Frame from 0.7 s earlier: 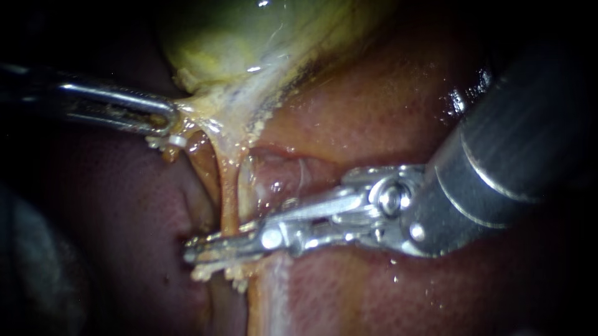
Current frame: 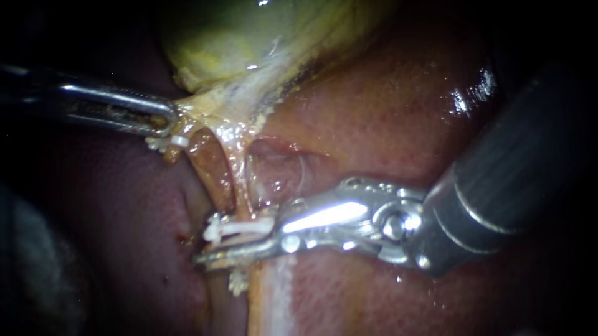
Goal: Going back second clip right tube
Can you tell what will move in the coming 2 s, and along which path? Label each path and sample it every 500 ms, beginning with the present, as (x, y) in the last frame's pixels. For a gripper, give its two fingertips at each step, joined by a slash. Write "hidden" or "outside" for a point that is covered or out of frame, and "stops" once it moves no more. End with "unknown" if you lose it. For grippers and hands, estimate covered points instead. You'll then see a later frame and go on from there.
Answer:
green gallbladder with tubes: (265, 61) (265, 61) (265, 61) (267, 62) (276, 69)
white surgical clip: (238, 229) (244, 227) (245, 227) (248, 228) (261, 231)
left gripper: (179, 112)/(175, 130) (178, 113)/(174, 131) (178, 113)/(174, 132) (184, 113)/(179, 132) (209, 112)/(205, 132)
right gripper: (207, 223)/(197, 260) (235, 195)/(225, 245) (297, 181)/(291, 242) (353, 161)/(353, 227) (365, 161)/(365, 227)

